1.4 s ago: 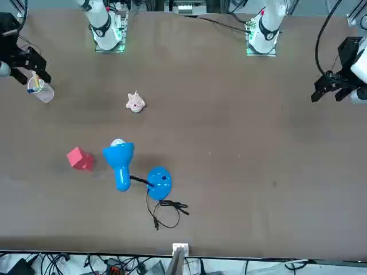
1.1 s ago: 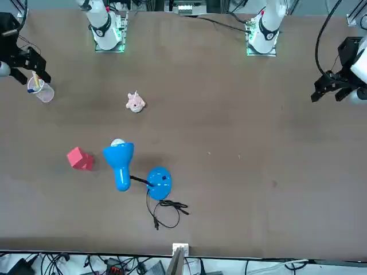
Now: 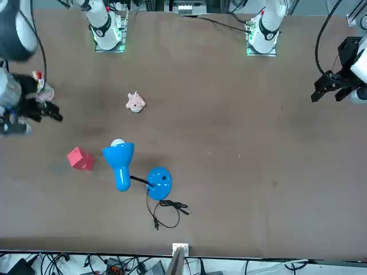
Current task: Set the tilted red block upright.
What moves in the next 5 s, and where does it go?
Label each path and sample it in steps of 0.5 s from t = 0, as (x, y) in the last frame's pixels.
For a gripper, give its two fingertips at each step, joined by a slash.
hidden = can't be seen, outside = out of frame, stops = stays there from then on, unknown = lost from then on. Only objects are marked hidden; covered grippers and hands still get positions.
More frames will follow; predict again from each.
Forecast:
left gripper: (61, 120)/(39, 120) (66, 132)/(46, 135) (70, 144)/(54, 151) (76, 151)/(62, 160) (81, 152)/(68, 163) (83, 154)/(70, 164) (83, 154)/(71, 164) (84, 154)/(71, 164) (85, 154)/(72, 164) (86, 155)/(74, 164) (86, 156)/(76, 163)

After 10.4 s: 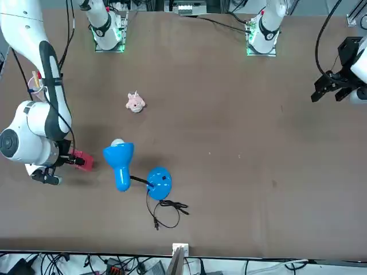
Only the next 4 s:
left gripper: (83, 155)/(85, 162) (83, 154)/(85, 162) (83, 153)/(86, 163) (82, 152)/(84, 163) (73, 150)/(76, 158) (63, 145)/(61, 148) (54, 127)/(38, 127) (52, 104)/(26, 106) (53, 86)/(27, 88)

